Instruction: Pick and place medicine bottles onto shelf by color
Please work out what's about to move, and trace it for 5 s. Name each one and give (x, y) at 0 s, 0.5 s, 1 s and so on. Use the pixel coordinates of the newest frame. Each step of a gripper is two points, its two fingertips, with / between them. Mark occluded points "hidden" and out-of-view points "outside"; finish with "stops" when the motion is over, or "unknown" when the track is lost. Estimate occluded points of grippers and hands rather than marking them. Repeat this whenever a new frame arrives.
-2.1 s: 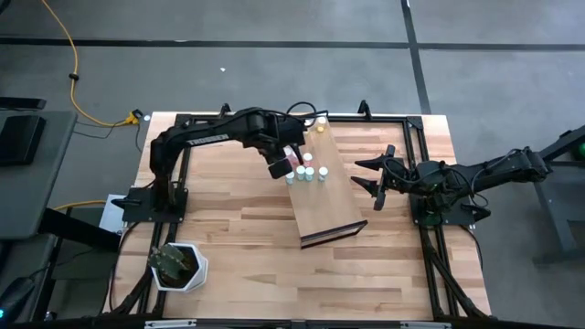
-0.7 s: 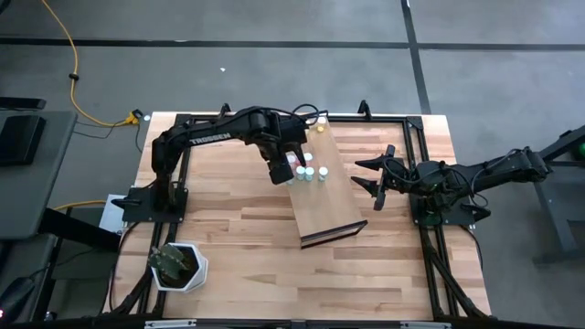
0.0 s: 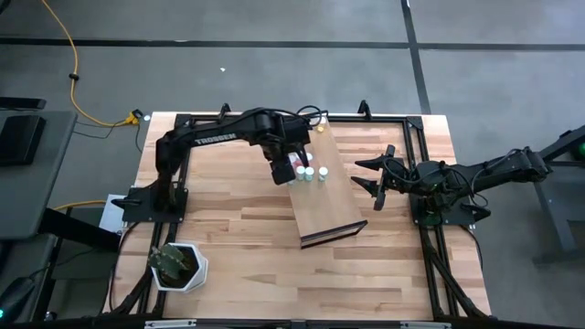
robot's left gripper: (279, 158)/(281, 164) (281, 158)/(283, 164) (281, 156)/(284, 166) (282, 153)/(286, 167) (285, 150)/(289, 164) (290, 144)/(293, 159) (277, 136)/(282, 154) (269, 152)/(273, 167) (267, 154)/(270, 167) (272, 153)/(273, 154) (277, 163)/(277, 163)

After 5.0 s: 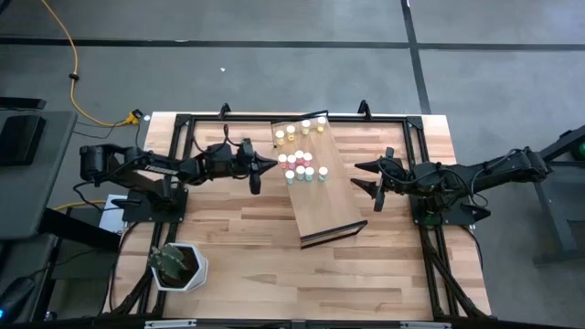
robot's left gripper: (277, 163)/(277, 163) (282, 165)/(282, 165) (280, 164)/(280, 164) (270, 154)/(270, 154) (256, 168)/(256, 168) (237, 170)/(237, 170) (237, 173)/(237, 173) (237, 172)/(237, 172) (235, 170)/(235, 170) (236, 173)/(236, 173) (230, 184)/(230, 184)
robot's right gripper: (351, 179)/(354, 166) (351, 179)/(354, 166) (351, 179)/(354, 166) (351, 179)/(354, 166) (351, 174)/(355, 162) (351, 175)/(355, 163) (353, 176)/(357, 164) (364, 179)/(367, 167) (374, 182)/(376, 171) (370, 192)/(371, 180) (369, 196)/(369, 183)

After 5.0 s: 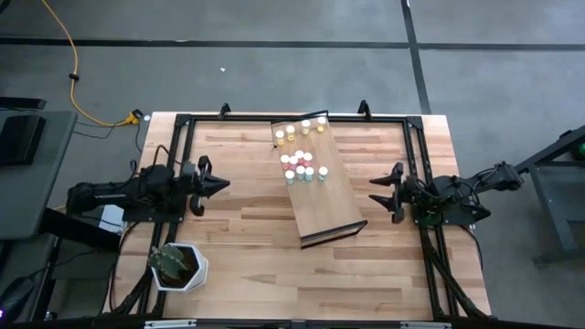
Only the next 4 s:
robot's left gripper: (230, 184)/(230, 184) (229, 198)/(229, 198) stops

